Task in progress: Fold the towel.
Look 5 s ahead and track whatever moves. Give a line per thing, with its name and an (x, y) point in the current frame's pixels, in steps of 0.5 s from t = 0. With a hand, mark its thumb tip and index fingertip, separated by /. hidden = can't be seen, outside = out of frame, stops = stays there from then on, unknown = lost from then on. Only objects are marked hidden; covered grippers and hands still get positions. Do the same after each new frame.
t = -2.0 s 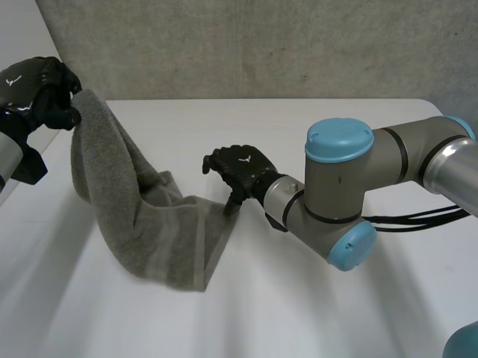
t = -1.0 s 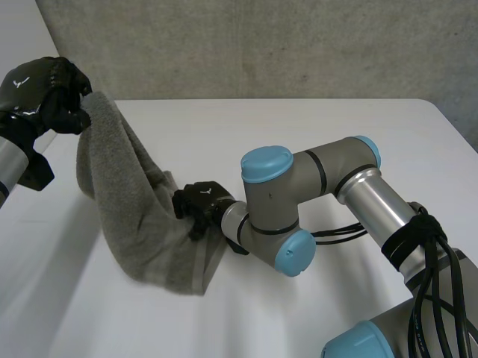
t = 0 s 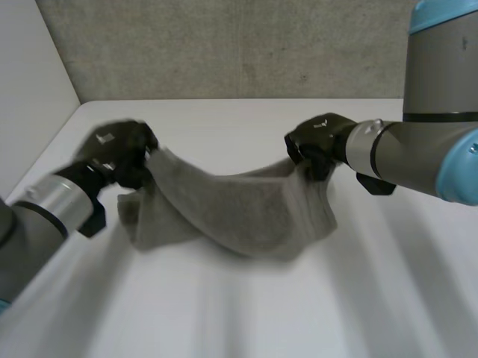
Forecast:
gray towel: (226, 206) (223, 142) (259, 201) (276, 224) (273, 227) (276, 227) (277, 227) (264, 234) (272, 225) (268, 242) (269, 238)
left robot hand: (147, 179)/(155, 154) (163, 110)/(167, 87) (202, 228)/(214, 200) (223, 276)/(258, 195) (202, 193)/(238, 139) (222, 204)/(255, 166) (217, 201)/(238, 183) (131, 184)/(148, 166) (106, 189)/(118, 174) (113, 239)/(120, 225) (109, 233)/(117, 218)
right robot hand: (314, 177)/(297, 162) (328, 95)/(314, 76) (333, 169)/(311, 154) (366, 196)/(342, 180) (361, 211)/(338, 194) (360, 220)/(336, 202) (361, 220)/(338, 202) (389, 232)/(368, 220) (390, 167)/(370, 154) (397, 229)/(358, 187) (369, 218)/(345, 178)

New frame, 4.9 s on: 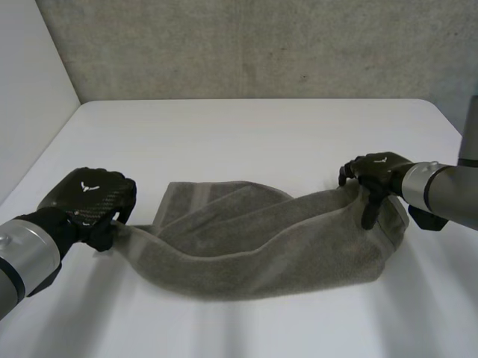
gray towel: (270, 242) (268, 218) (251, 162) (209, 57) (215, 109) (221, 160) (231, 201) (231, 185) (229, 155) (229, 156) (232, 180)
left robot hand: (113, 238)/(120, 223) (93, 215)/(102, 198) (81, 201)/(90, 183) outside outside (28, 157)/(31, 147) (67, 168)/(71, 157) (87, 162)/(91, 151) (100, 151)/(103, 141) (82, 148)/(86, 139) (43, 151)/(49, 142)
right robot hand: (367, 227)/(342, 184) (379, 182)/(357, 155) (386, 156)/(366, 137) outside outside (407, 157)/(388, 140) (396, 177)/(375, 160) (374, 171)/(353, 155) (350, 158)/(330, 143) (367, 161)/(347, 147) (411, 175)/(391, 160)

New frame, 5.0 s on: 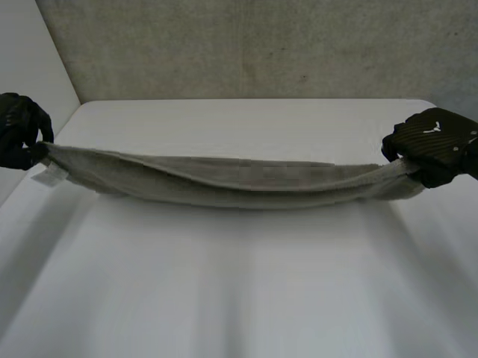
gray towel: (232, 180) (244, 190) (245, 188) (246, 187) (246, 186) (246, 186) (320, 187) (271, 195) (270, 195) (270, 195) (275, 190)
left robot hand: (43, 151)/(49, 142) (72, 151)/(76, 141) (111, 160)/(116, 151) (108, 162)/(116, 129) (106, 171)/(115, 120) (105, 189)/(116, 133) (103, 188)/(114, 131) (108, 189)/(119, 131) (114, 192)/(125, 134) (121, 196)/(133, 138) (122, 196)/(135, 138)
right robot hand: (411, 175)/(391, 160) (398, 175)/(379, 160) (363, 164)/(350, 152) (375, 153)/(359, 118) (382, 173)/(361, 123) (376, 220)/(356, 183) (471, 135)/(459, 119) (217, 206)/(199, 186) (291, 202)/(270, 164) (336, 218)/(318, 181) (339, 182)/(326, 158)

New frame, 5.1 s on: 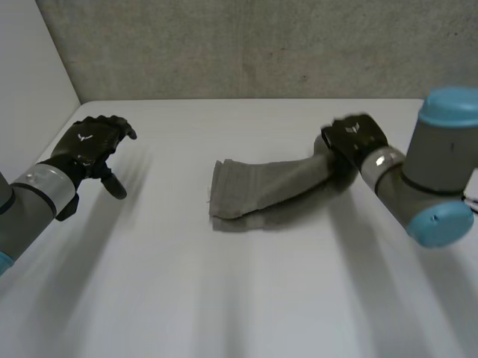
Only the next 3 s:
gray towel: (276, 189) (254, 193) (254, 194) (253, 196) (249, 197) (243, 196) (245, 196)
left robot hand: (122, 196)/(134, 138) (134, 161)/(143, 97) (198, 176)/(209, 115) (245, 198)/(255, 140) (222, 230)/(227, 181) (196, 204)/(203, 149) (139, 133)/(138, 60)
right robot hand: (340, 170)/(328, 148) (223, 223)/(194, 198) (269, 199)/(249, 158) (302, 187)/(289, 134) (284, 216)/(272, 167) (291, 200)/(280, 144) (375, 135)/(373, 61)

